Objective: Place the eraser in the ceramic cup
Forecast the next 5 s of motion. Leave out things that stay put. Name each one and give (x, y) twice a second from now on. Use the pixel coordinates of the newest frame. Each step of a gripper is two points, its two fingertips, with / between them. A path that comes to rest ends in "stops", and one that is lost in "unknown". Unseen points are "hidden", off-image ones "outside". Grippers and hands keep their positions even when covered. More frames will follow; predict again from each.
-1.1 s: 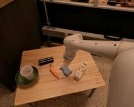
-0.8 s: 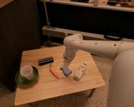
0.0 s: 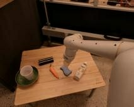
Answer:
robot's right gripper: (65, 65)/(66, 64) (65, 65)/(66, 64) (65, 65)/(66, 64) (65, 65)/(66, 64) (61, 58)/(61, 57) (53, 54)/(53, 50) (52, 53)/(52, 50) (48, 57)/(47, 54) (44, 58)/(44, 57) (45, 62)/(43, 55) (45, 63)/(42, 53)

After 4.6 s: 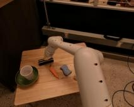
black eraser with white stripes: (46, 61) (46, 61) (46, 61) (46, 61) (46, 60) (45, 57) (45, 54) (41, 54) (33, 57) (26, 57) (21, 62)
robot's right gripper: (45, 63)/(43, 54) (45, 63)/(42, 53) (44, 63)/(41, 54) (42, 65)/(40, 55) (41, 65)/(39, 57) (39, 62)/(39, 60) (39, 53)/(39, 53) (35, 49)/(35, 48) (25, 53)/(25, 52) (18, 53)/(18, 52) (14, 57)/(14, 56)

